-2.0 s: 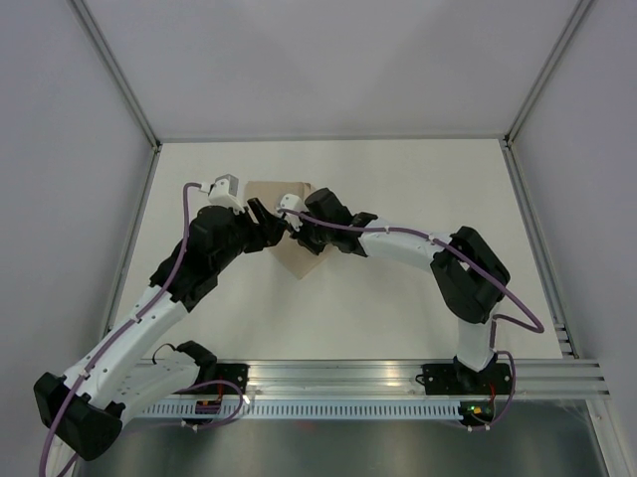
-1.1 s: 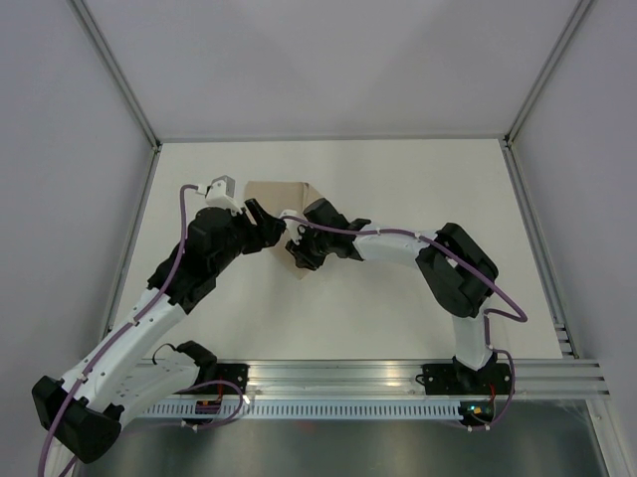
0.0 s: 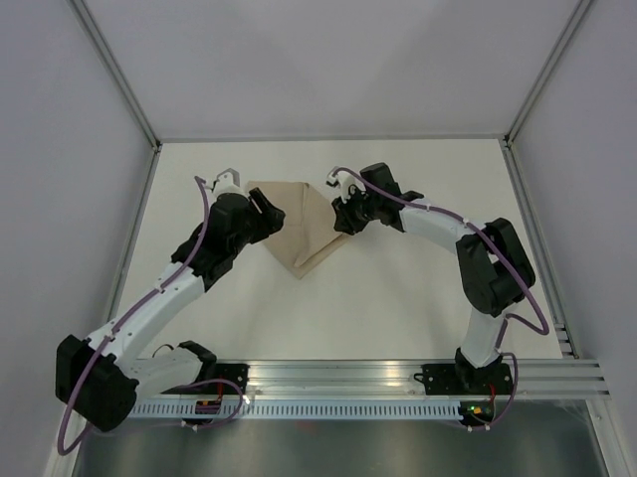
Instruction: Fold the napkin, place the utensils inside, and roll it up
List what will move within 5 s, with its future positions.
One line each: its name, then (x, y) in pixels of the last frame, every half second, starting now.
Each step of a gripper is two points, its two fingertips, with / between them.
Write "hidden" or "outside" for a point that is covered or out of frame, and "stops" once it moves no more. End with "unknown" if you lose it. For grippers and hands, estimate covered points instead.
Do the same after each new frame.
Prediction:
beige cloth napkin: (296, 223) (296, 223) (296, 223) (296, 223) (296, 223) (296, 223) (299, 224) (307, 225) (315, 225) stops
robot's left gripper: (265, 221)/(283, 213) (287, 235)/(302, 229) (305, 237)/(320, 233) (296, 247)/(310, 245) (287, 251)/(303, 250) (254, 252)/(268, 245) (247, 253)/(251, 250) (258, 227)/(263, 224) (274, 207)/(280, 203) (270, 194)/(283, 188) (265, 211)/(279, 205)
robot's right gripper: (335, 228)/(339, 223) (345, 230)/(349, 224) (342, 215)/(346, 209) (342, 215)/(347, 210) (344, 217)/(348, 213) (344, 220)/(348, 216) (347, 231)/(351, 227) (351, 245)/(355, 241) (352, 256)/(355, 252) (352, 240)/(357, 235) (337, 256)/(342, 246)

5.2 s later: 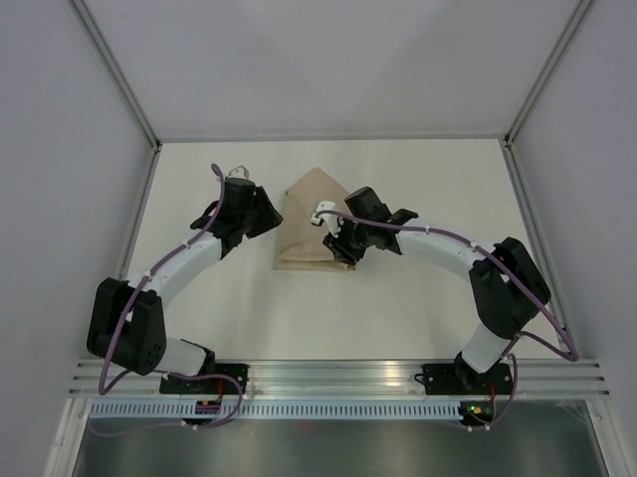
robot's left gripper: (268, 224)/(281, 218) (252, 233)/(266, 224) (236, 214)/(251, 203) (236, 212)/(250, 202) (237, 213)/(252, 202) (243, 212)/(257, 202) (280, 215)/(291, 210) (327, 256)/(330, 255) (341, 275)/(343, 274) (351, 265)/(353, 265) (356, 260)/(358, 260)
robot's right gripper: (336, 259)/(340, 248) (315, 257)/(318, 244) (288, 259)/(291, 248) (284, 257)/(288, 246) (284, 257)/(287, 251) (290, 244)/(290, 244) (341, 205)/(341, 205) (380, 201)/(380, 201) (385, 212)/(385, 212) (386, 214)/(386, 214) (386, 218)/(386, 218)

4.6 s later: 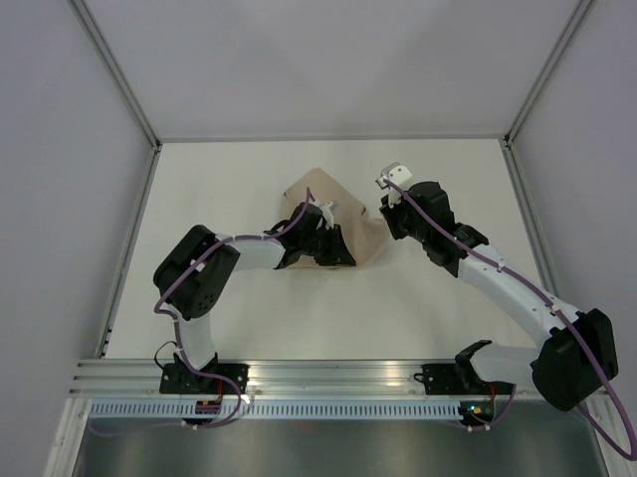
robot's left gripper: (353, 263)/(355, 263) (355, 261)/(358, 261) (355, 248)/(358, 248) (306, 226)/(310, 225) (297, 227)/(302, 225) (297, 255)/(298, 254) (298, 253)/(298, 252) (278, 235)/(279, 235) (254, 206)/(255, 205) stops
robot's right gripper: (386, 214)/(386, 214) (386, 219)/(386, 219) (383, 219)/(383, 219) (346, 215)/(346, 215) (327, 237)/(327, 237) (325, 226)/(325, 226) (315, 213)/(315, 213) (310, 229)/(310, 229) (303, 239)/(303, 239) (294, 246)/(294, 246) (288, 251)/(288, 251)

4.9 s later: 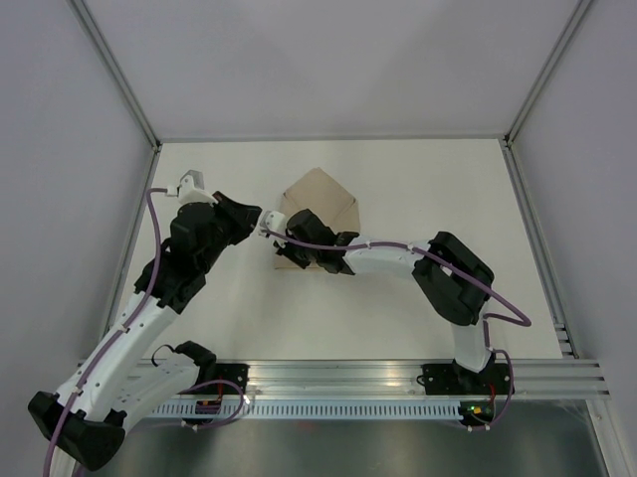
robot's left gripper: (257, 209)/(258, 208) (257, 211)/(259, 209) (256, 212)/(261, 209) (253, 210)/(262, 205) (271, 204)/(282, 199) (294, 236)/(302, 233) (303, 241)/(309, 239) (302, 241)/(309, 239) (296, 226)/(304, 223) (286, 221)/(296, 219) (284, 222)/(294, 220)
robot's right gripper: (289, 251)/(289, 251) (289, 256)/(291, 253) (287, 262)/(292, 251) (289, 260)/(295, 248) (319, 243)/(326, 228) (330, 259)/(334, 243) (319, 271)/(321, 255) (314, 271)/(317, 255) (307, 272)/(309, 256) stops

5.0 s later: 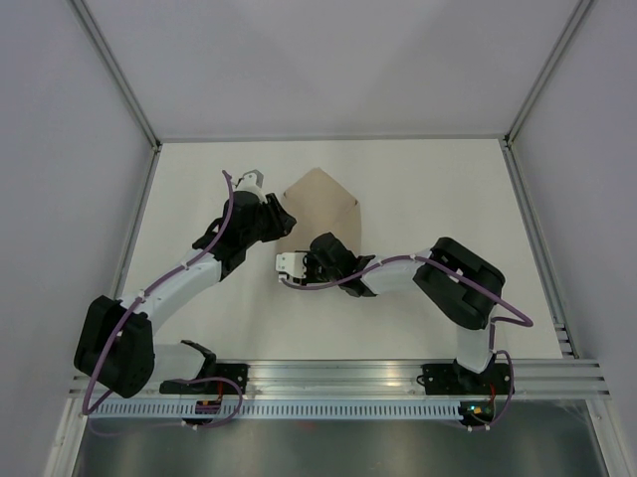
beige cloth napkin: (318, 225) (318, 225) (319, 225) (322, 227) (325, 229) (328, 230) (332, 234) (337, 234) (341, 234) (347, 236) (351, 238)
robot's left gripper: (284, 222)/(294, 220) (282, 222)/(294, 220) (279, 224)/(292, 222) (276, 237)/(289, 235) (277, 244)/(290, 242) (284, 237)/(294, 240) (278, 242)/(288, 246) (310, 255)/(319, 266) (324, 257)/(332, 272) (331, 264)/(337, 282) (334, 267)/(337, 286)
robot's right gripper: (306, 268)/(306, 258) (305, 265)/(305, 262) (307, 264)/(307, 262) (316, 267)/(316, 264) (317, 268)/(317, 266) (320, 270)/(320, 267) (325, 272)/(325, 270) (329, 273)/(329, 271) (332, 274)/(332, 272) (340, 276)/(340, 275) (342, 278)/(343, 277)

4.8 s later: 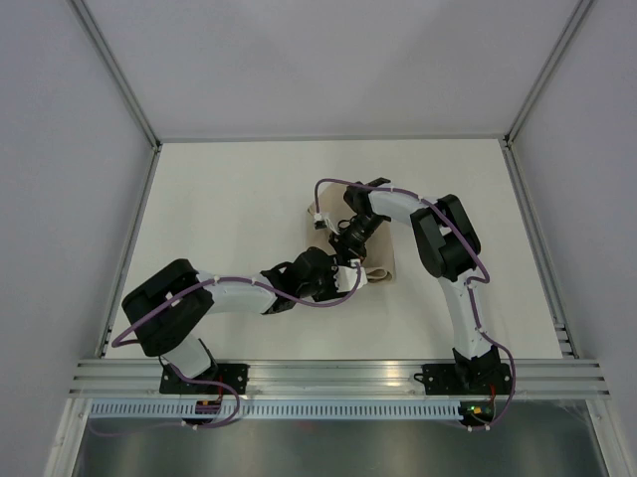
beige cloth napkin: (350, 237) (353, 238) (355, 238) (357, 237) (359, 237) (363, 238) (364, 239) (362, 241) (359, 244) stops
robot's left gripper: (332, 267)/(336, 285) (339, 264)/(341, 282) (342, 277)/(342, 279) (343, 278)/(343, 280) (347, 277)/(347, 279) (352, 279)/(352, 281) (353, 278)/(354, 280) (354, 279)/(355, 280) (354, 284)/(354, 285) stops
robot's right gripper: (342, 278)/(342, 276) (343, 278)/(343, 277) (345, 278)/(345, 277) (347, 279)/(348, 275) (353, 273)/(355, 266) (367, 239)/(371, 232) (397, 225)/(402, 216) (396, 264)/(399, 244) (376, 286)/(374, 258) (374, 286)/(371, 268) (371, 278)/(370, 274)

